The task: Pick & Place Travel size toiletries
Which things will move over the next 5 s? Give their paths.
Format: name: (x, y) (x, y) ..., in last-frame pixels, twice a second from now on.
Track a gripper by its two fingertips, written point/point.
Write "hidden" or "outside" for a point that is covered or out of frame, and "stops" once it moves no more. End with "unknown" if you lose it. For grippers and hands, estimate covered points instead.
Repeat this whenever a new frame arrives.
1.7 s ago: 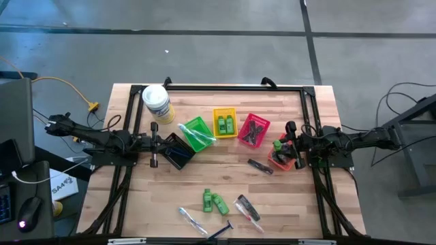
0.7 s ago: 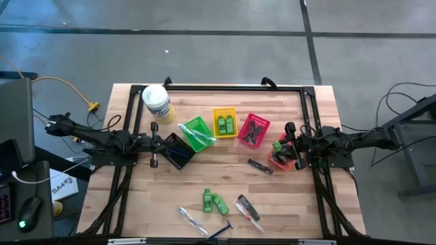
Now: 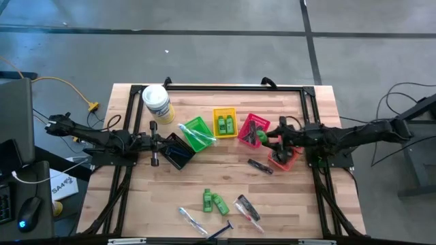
small green bottle: (262, 136) (248, 130) (235, 123) (223, 119) (222, 122) (224, 125) stops
robot's right gripper: (261, 143)/(261, 136) (235, 128)/(236, 123) (222, 124)/(225, 120) (222, 120)/(225, 117) (221, 124)/(225, 118) (218, 123)/(221, 117) (237, 122)/(237, 122) (284, 126)/(284, 126) (285, 135)/(285, 135) (280, 138)/(280, 138) (278, 140)/(278, 139)

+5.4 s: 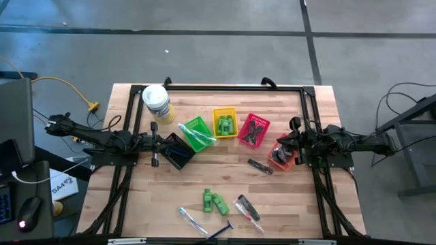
toothbrush in clear wrapper: (193, 221) (193, 221) (193, 221) (193, 221) (193, 221) (193, 221) (193, 221) (193, 221) (192, 217) (183, 199) (175, 180)
robot's left gripper: (176, 143)/(176, 143) (176, 143)/(176, 143) (176, 145)/(176, 145) (183, 149)/(183, 149) (198, 187)/(197, 189) (198, 214)/(191, 223) (198, 216)/(192, 225) (198, 215)/(193, 224) (192, 220)/(191, 221) (187, 212)/(186, 212) (175, 184)/(175, 184)

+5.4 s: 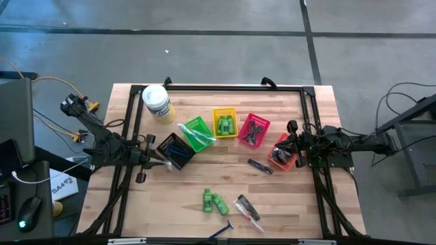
toothbrush in clear wrapper: (168, 165) (168, 159) (169, 147) (183, 132) (201, 122) (201, 123) (197, 122) (202, 122) (206, 123) stops
robot's left gripper: (168, 163)/(168, 164) (168, 158)/(168, 158) (168, 146)/(168, 147) (183, 128)/(183, 129) (207, 122)/(207, 123) (200, 120)/(201, 121) (197, 121)/(198, 122) (201, 120)/(202, 121) (208, 121)/(208, 122) (206, 121)/(209, 125) (208, 122)/(210, 126)

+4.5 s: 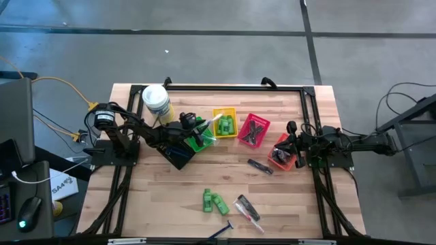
toothbrush in clear wrapper: (207, 124) (208, 123) (208, 123) (206, 125) (206, 125) (205, 125) (205, 125) (204, 125) (206, 125) (202, 125) (189, 125)
robot's left gripper: (206, 121)/(209, 125) (208, 122)/(210, 126) (207, 121)/(209, 126) (214, 116)/(216, 126) (215, 114)/(218, 124) (214, 115)/(217, 125) (214, 116)/(215, 123) (214, 119)/(214, 120) (221, 119)/(221, 120) (207, 125)/(208, 126) (189, 118)/(190, 118)

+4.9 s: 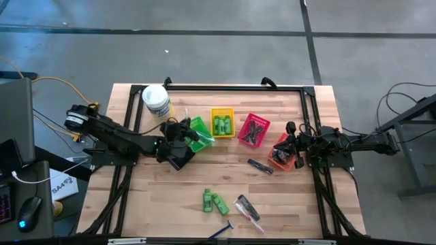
toothbrush in clear wrapper: (188, 125) (192, 127) (196, 129) stops
robot's left gripper: (189, 118)/(190, 118) (194, 117)/(195, 117) (196, 119)/(198, 119) (194, 122)/(199, 123) (190, 126)/(194, 130) (182, 153)/(182, 153) (179, 139)/(179, 139) (172, 142)/(172, 142) stops

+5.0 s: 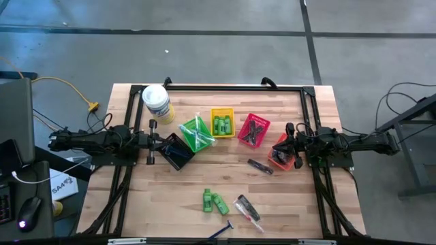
robot's right gripper: (273, 148)/(273, 148) (273, 148)/(273, 148) (272, 145)/(272, 145) (272, 145)/(272, 145) (272, 145)/(272, 145) (272, 146)/(272, 145) (272, 146)/(272, 146) (270, 154)/(270, 153) (259, 173)/(259, 172) (242, 196)/(242, 196) (235, 222)/(235, 222)

